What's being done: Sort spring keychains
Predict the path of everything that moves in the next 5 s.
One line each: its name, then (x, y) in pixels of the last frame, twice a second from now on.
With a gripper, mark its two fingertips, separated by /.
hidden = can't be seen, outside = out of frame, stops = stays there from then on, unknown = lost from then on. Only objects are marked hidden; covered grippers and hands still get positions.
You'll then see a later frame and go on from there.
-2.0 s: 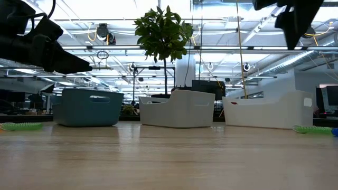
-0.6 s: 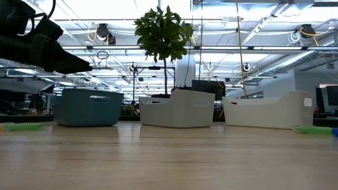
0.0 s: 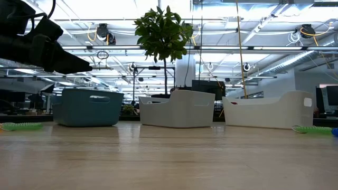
blue spring keychain: hidden hidden hidden hidden hidden hidden (267, 32) (232, 28) (200, 39) (184, 68) (178, 87)
robot's right gripper: outside outside outside outside outside (330, 51)/(330, 51) (264, 39)/(264, 39) (224, 25)/(224, 25) (199, 43)/(199, 43) (182, 71)/(182, 71) (186, 93)/(186, 93)

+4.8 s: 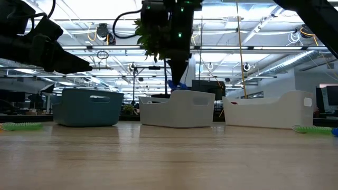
robot's right gripper: (180, 83)/(180, 83) (184, 101)/(184, 101) (184, 107)/(184, 106) (184, 98)/(184, 94) (190, 67)/(190, 63) (218, 62)/(221, 60) (238, 47)/(242, 49) (269, 34)/(277, 41) (309, 21)/(321, 33) (332, 35)/outside outside

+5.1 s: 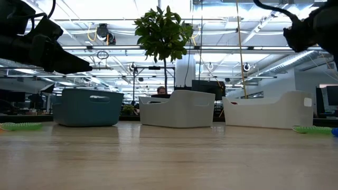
blue spring keychain: (335, 132) (335, 132) (335, 132) (334, 130) hidden (335, 52) (332, 40) (298, 32) (243, 44) (216, 56) (205, 59)
robot's right gripper: outside outside outside outside outside outside outside (298, 25)/(297, 26) (230, 48)/(229, 48) (209, 56)/(209, 56) (200, 56)/(200, 56)

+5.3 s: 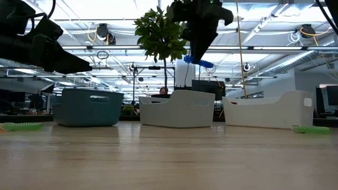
robot's right gripper: (196, 60)/(196, 60) (186, 61)/(186, 61) (175, 85)/(175, 85) (179, 98)/(178, 97) (177, 99)/(176, 94) (173, 97)/(171, 91) (179, 71)/(180, 62) (206, 50)/(206, 45) (245, 40)/(241, 43) (337, 28)/(311, 39) outside

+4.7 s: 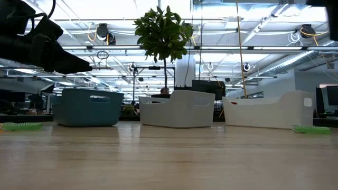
robot's left gripper: (93, 68)/(89, 65) (93, 68)/(89, 65) (93, 68)/(89, 65) (93, 67)/(90, 60) (93, 63)/(86, 53) (87, 10)/outside (85, 32)/(74, 16) (26, 64)/outside outside outside outside
robot's right gripper: outside/(332, 33) outside/(295, 14) outside outside outside/(128, 6) outside/(129, 6) outside outside outside/(149, 4) stops

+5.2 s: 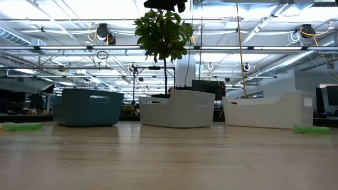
orange spring keychain: hidden hidden hidden (41, 5) (56, 5) (75, 4) hidden hidden hidden hidden hidden
robot's left gripper: outside outside outside (33, 17)/(33, 17) (75, 1)/(75, 0) outside (93, 2)/(93, 2) outside outside outside outside
robot's right gripper: outside/(149, 3) outside/(149, 0) outside outside outside outside outside outside outside stops

